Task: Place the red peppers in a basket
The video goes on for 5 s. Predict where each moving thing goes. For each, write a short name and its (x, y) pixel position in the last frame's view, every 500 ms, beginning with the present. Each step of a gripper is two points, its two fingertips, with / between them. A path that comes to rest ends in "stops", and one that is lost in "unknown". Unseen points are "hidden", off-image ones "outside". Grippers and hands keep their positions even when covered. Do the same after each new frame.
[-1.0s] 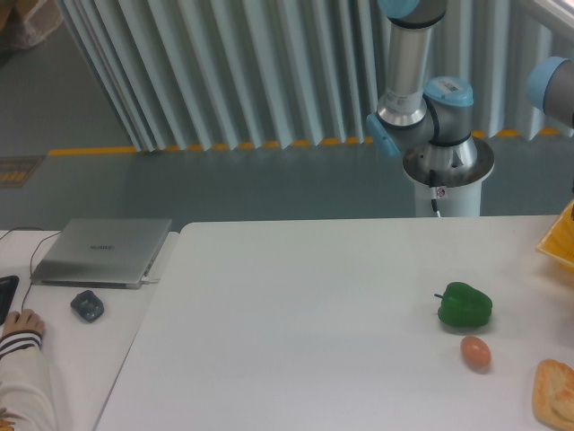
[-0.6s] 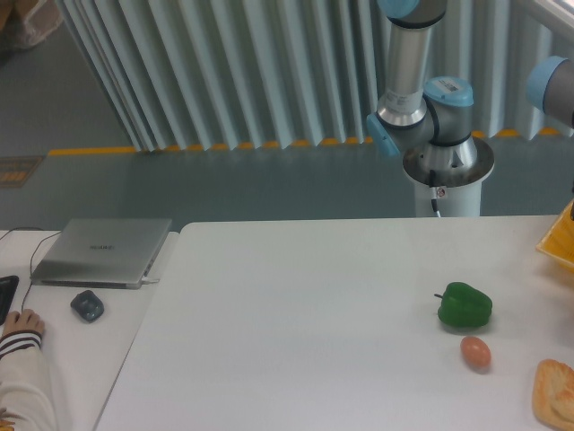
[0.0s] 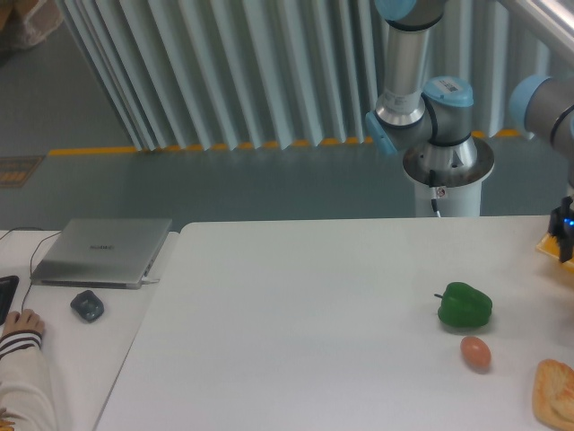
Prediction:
gripper: outside/(565, 261) outside/(562, 281) outside outside outside outside outside outside outside outside/(572, 260) outside/(551, 270)

